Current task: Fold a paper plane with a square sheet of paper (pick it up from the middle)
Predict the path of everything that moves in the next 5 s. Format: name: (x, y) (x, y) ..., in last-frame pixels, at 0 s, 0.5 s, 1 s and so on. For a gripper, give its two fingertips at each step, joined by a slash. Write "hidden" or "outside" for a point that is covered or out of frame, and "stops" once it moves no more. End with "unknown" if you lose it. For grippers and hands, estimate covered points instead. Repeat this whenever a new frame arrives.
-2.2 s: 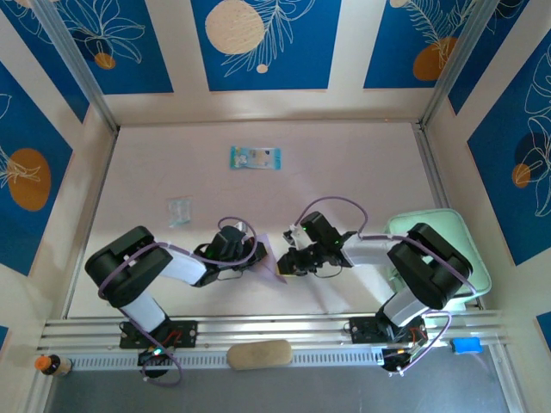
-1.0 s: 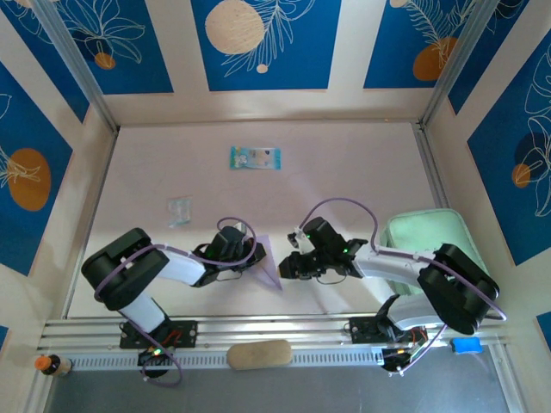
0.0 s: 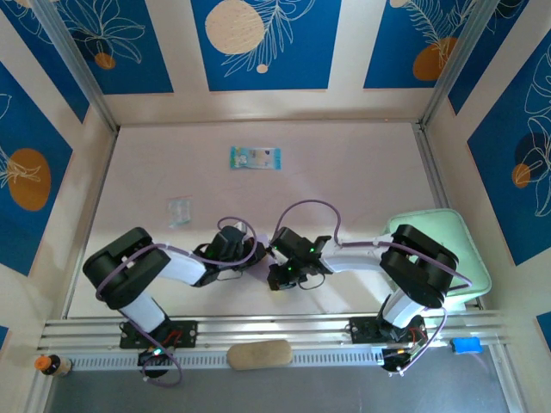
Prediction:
robot's left gripper: (265, 251)/(266, 251) (266, 251)/(266, 250) (266, 251)/(267, 251) (266, 251)/(267, 251) (267, 251)/(267, 251) (266, 251)/(268, 250) (255, 240)/(262, 237) (254, 252)/(257, 251) (263, 249)/(265, 248) (260, 251)/(262, 250) (256, 254)/(257, 254)
robot's right gripper: (273, 285)/(274, 285) (280, 266)/(287, 266) (282, 270)/(289, 272) (278, 271)/(279, 271) (278, 277)/(278, 277) (279, 277)/(279, 277) stops

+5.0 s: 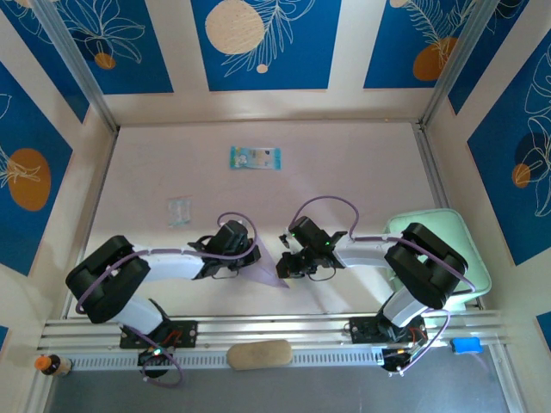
robot's right gripper: (279, 274)/(280, 274) (279, 274)/(280, 274) (283, 278)/(283, 278) (285, 284)/(285, 284) (285, 286)/(285, 286) (289, 288)/(289, 288) (296, 292)/(297, 292) (286, 269)/(286, 269) (276, 276)/(277, 276) (280, 285)/(280, 285) (281, 288)/(281, 288)

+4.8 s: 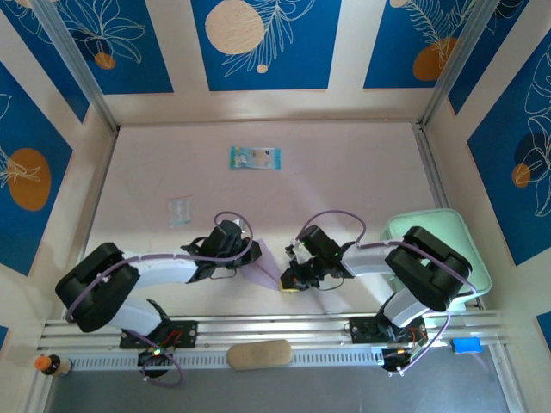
robot's left gripper: (257, 252)/(259, 250) (267, 256)/(269, 255) (264, 260)/(265, 259) (265, 259)/(265, 259) (265, 258)/(266, 258) (264, 258)/(266, 258) (268, 252)/(269, 252) (272, 260)/(272, 259) (266, 253)/(266, 253) (252, 241)/(252, 241) (244, 234)/(244, 234)
robot's right gripper: (282, 288)/(282, 288) (281, 288)/(281, 288) (283, 290)/(283, 290) (298, 297)/(298, 297) (278, 271)/(278, 271) (274, 278)/(274, 278) (282, 276)/(282, 276) stops

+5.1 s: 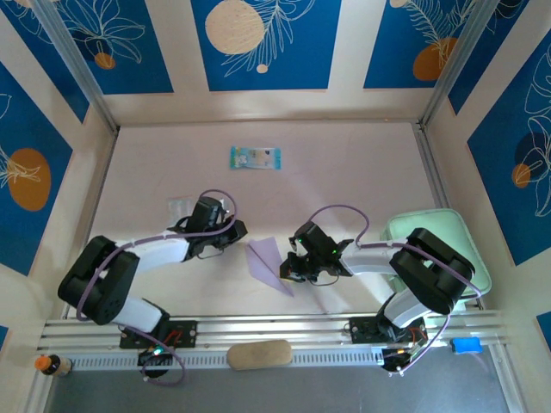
robot's left gripper: (245, 232)/(246, 232) (263, 249)/(264, 249) (263, 249)/(263, 249) (262, 249)/(263, 249) (262, 249)/(262, 249) (262, 249)/(262, 249) (262, 249)/(262, 249) (262, 249)/(262, 249) (262, 249)/(262, 249) (262, 249)/(262, 249) (257, 249)/(260, 247)
robot's right gripper: (282, 276)/(282, 276) (283, 276)/(283, 276) (272, 263)/(272, 263) (271, 274)/(271, 274) (286, 291)/(286, 291) (297, 303)/(297, 303) (290, 289)/(296, 292) (290, 294)/(297, 297) (286, 288)/(292, 291) (284, 281)/(289, 284) (286, 282)/(287, 282)

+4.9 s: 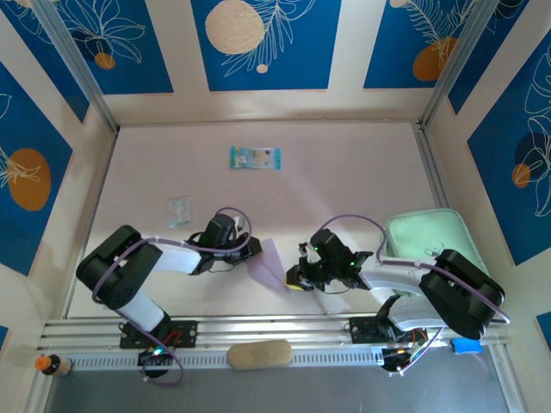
folded purple paper: (267, 267) (278, 256) (307, 231) (304, 238) (290, 247) (287, 248) (288, 251) (291, 256) stops
robot's left gripper: (259, 249)/(261, 248) (247, 235)/(252, 233) (231, 233)/(237, 231) (211, 230)/(218, 227) (213, 235)/(220, 233) (231, 240)/(236, 239) (238, 243)/(242, 242) (255, 237)/(258, 236) (282, 245)/(283, 244) (279, 252)/(280, 252) (280, 252)/(280, 252)
robot's right gripper: (286, 282)/(287, 282) (294, 273)/(294, 273) (314, 253)/(314, 253) (312, 259)/(312, 258) (286, 265)/(295, 263) (287, 260)/(289, 261) (285, 267)/(286, 268) (290, 249)/(292, 250) (302, 262)/(306, 264) (305, 259)/(314, 265) (302, 258)/(311, 264)

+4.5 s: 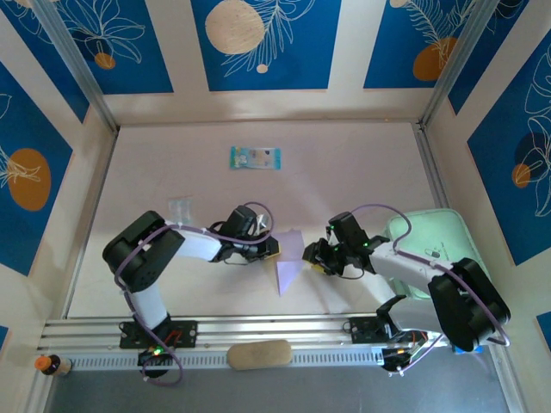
robot's right gripper: (305, 259)/(314, 264) (302, 258)/(311, 264) (302, 258)/(308, 264) (300, 252)/(307, 258) (303, 253)/(311, 259) (303, 254)/(309, 259) (296, 260)/(296, 260) (288, 266)/(288, 266) (288, 263)/(290, 265) (302, 250)/(310, 256) (296, 252)/(303, 258)

